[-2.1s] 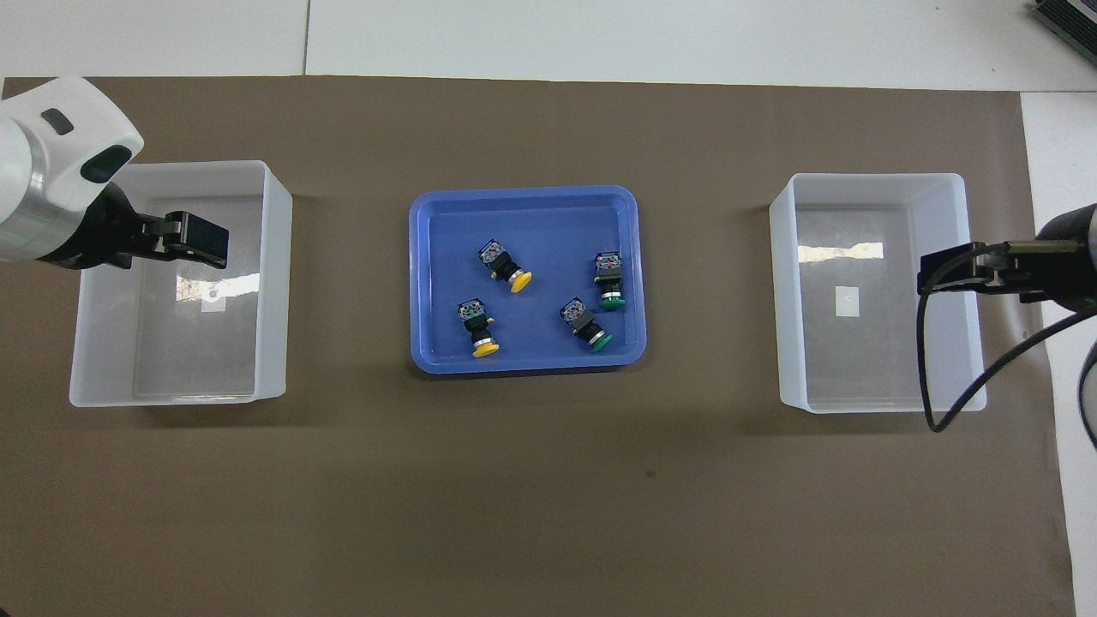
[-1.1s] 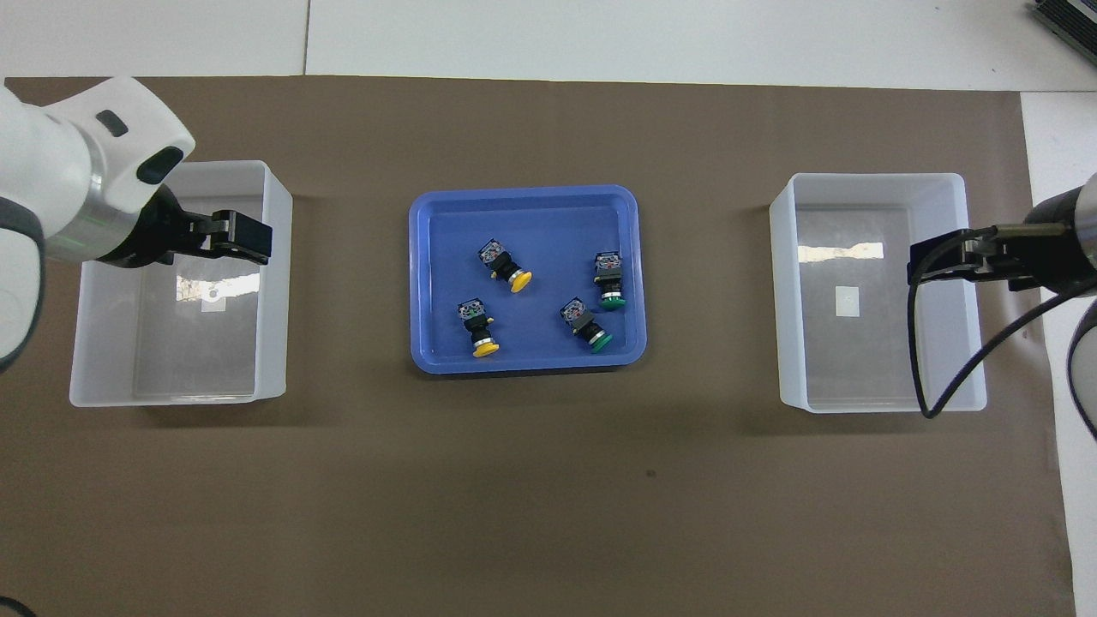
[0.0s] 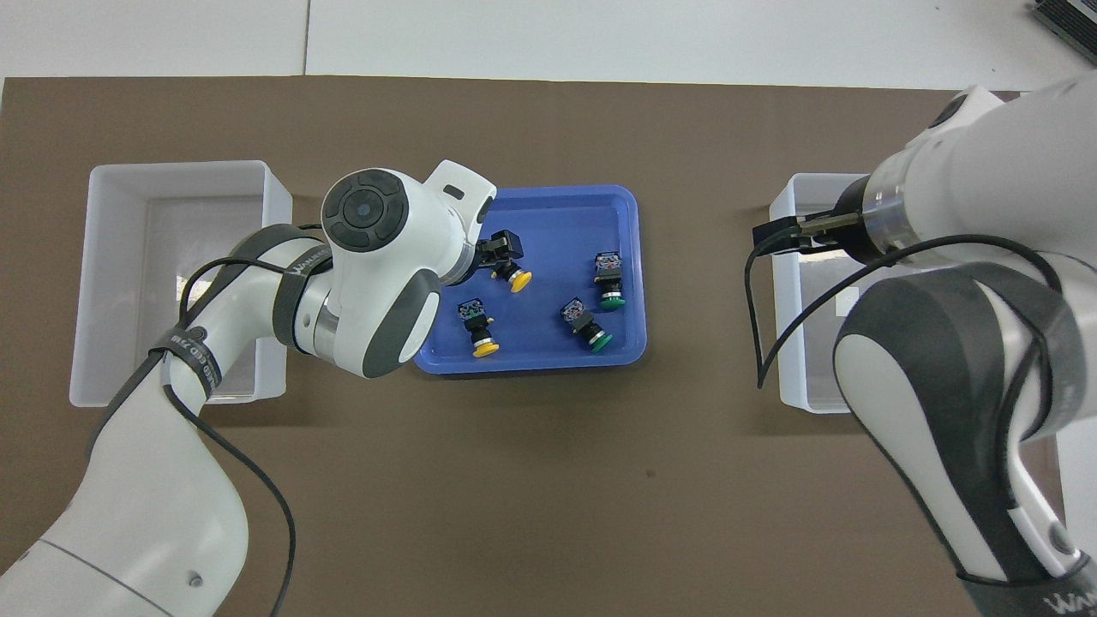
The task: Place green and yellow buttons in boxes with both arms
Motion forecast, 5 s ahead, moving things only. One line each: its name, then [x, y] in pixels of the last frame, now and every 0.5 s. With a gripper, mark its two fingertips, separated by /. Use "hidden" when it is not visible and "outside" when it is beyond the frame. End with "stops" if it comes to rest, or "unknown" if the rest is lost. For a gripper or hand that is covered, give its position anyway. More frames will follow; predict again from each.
yellow push button: [478, 327] [478, 327] [478, 327] [480, 321] [483, 311] [403, 261] [250, 240] [179, 242] [205, 261] [203, 274] [210, 281]
green push button: [609, 279] [609, 279] [609, 279] [609, 279] [609, 279] [609, 279] [609, 279] [617, 271] [675, 245] [776, 245] [851, 272]
robot's left gripper: [504, 255]/[446, 273] [506, 279]/[452, 298] [508, 302]/[459, 322] [495, 306]/[472, 316] [492, 293]/[468, 303] [427, 233]/[400, 245] [271, 220]/[240, 225] [199, 217]/[168, 218] [232, 247]/[204, 248] [221, 262]/[195, 264] [227, 262]/[191, 263]
robot's right gripper: [850, 235]/[768, 244] [781, 218]/[707, 230] [693, 235]/[635, 249] [657, 257]/[609, 265] [633, 264]/[587, 270] [628, 264]/[583, 269] [619, 269]/[586, 273] [617, 263]/[592, 265] [694, 225]/[665, 224] [810, 222]/[778, 219] [878, 262]/[848, 261]

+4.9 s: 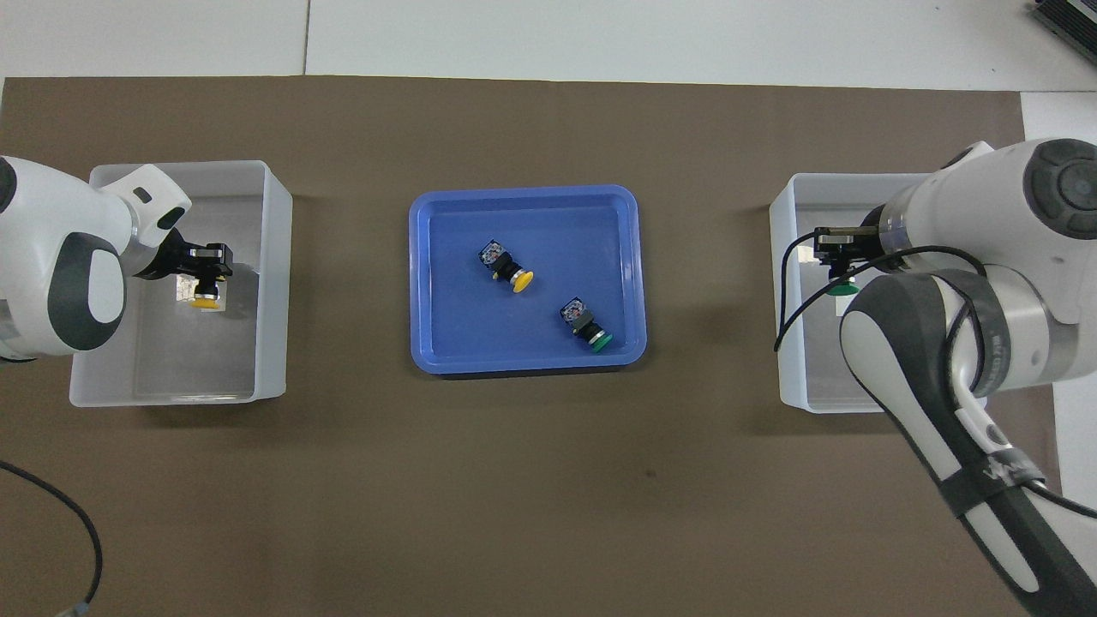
yellow push button: [506, 266] [506, 266] [506, 266] [506, 266] [506, 266] [506, 266] [506, 266] [507, 266] [514, 266] [501, 260] [461, 237]
green push button: [840, 266] [876, 285] [883, 289] [871, 290] stops
green push button: [586, 324] [586, 324] [586, 324] [586, 324] [586, 324] [586, 324] [586, 324] [586, 324] hidden hidden [612, 293]
robot's left gripper: [226, 266]/[198, 267] [204, 235]/[156, 236] [300, 224]/[247, 231] [432, 221]/[387, 245] [505, 224]/[472, 254] [509, 228]/[479, 257] [508, 241]/[480, 269] [513, 240]/[486, 268] [515, 248]/[497, 267] [501, 245]/[482, 263] [468, 215]/[446, 234]
robot's right gripper: [855, 251]/[825, 250] [891, 273]/[863, 272] [897, 280]/[870, 280] [895, 281]/[856, 281] [920, 269]/[856, 270] [876, 264]/[807, 272] [743, 278]/[679, 301] [647, 278]/[590, 306] [591, 307]/[539, 334] [589, 307]/[549, 327] [607, 282]/[581, 293]

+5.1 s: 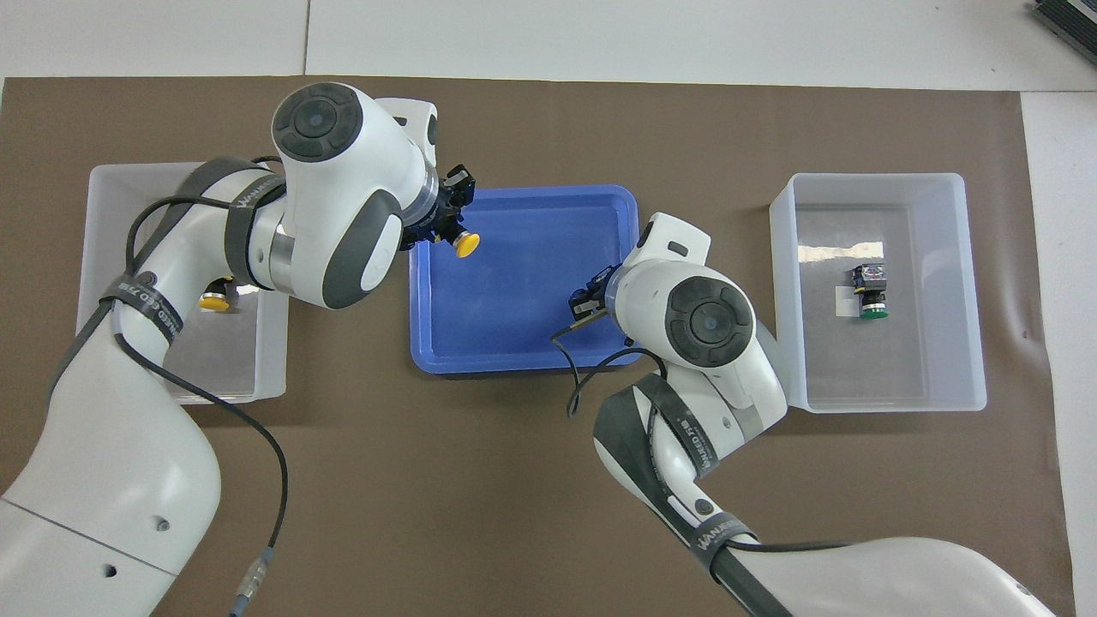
yellow push button: [454, 233] [310, 232] [175, 228] [136, 246] [138, 264] [150, 263] [171, 269] [171, 269] [171, 269] hidden hidden
green push button: [612, 293] [742, 295] [851, 290] [856, 302] [848, 314] [836, 320] stops
robot's left gripper: [457, 214]/[434, 232] [324, 213]/[294, 225] [191, 213]/[158, 216] [153, 226]/[121, 224] [149, 255]/[119, 251] [163, 253]/[127, 247] [178, 252]/[129, 245] [194, 242]/[137, 240] [189, 254]/[127, 253] [213, 281]/[142, 277] [256, 306]/[187, 299]
robot's right gripper: [621, 277]/[593, 287] [750, 270]/[718, 275] [861, 266]/[829, 269] [870, 293]/[840, 295] [859, 302]/[830, 304] [872, 298]/[817, 302] [935, 259]/[863, 262] [1060, 252]/[970, 245] [1074, 287]/[980, 280] [1037, 302]/[945, 299] [1039, 291]/[947, 288]

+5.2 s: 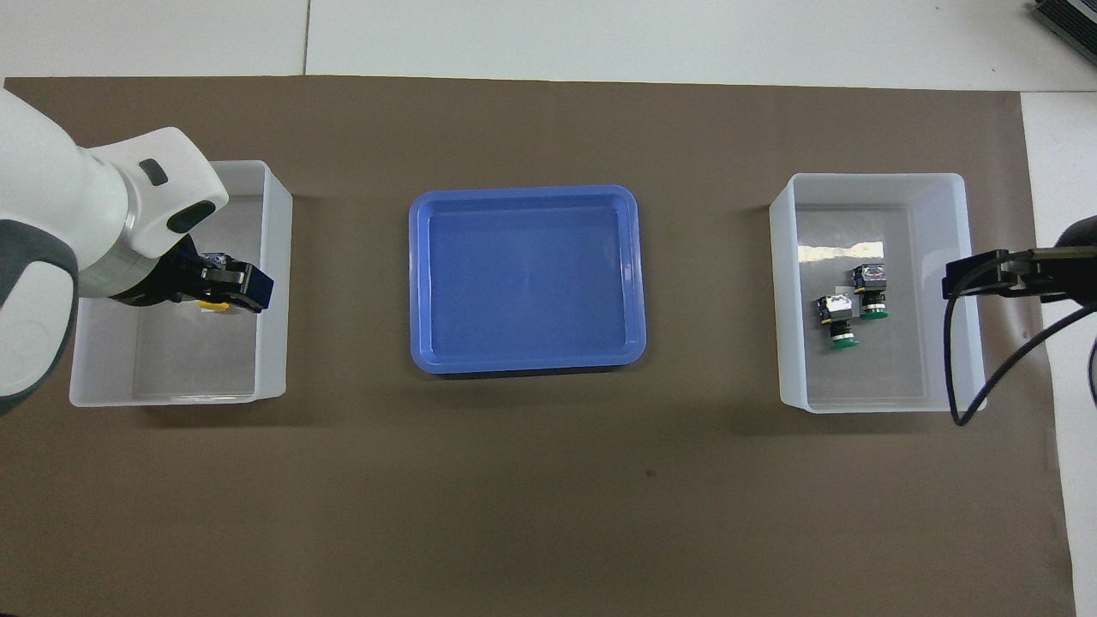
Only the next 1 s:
robot's left gripper: [255, 300]/[180, 291] [223, 288]/[146, 276] [216, 282]/[139, 274]

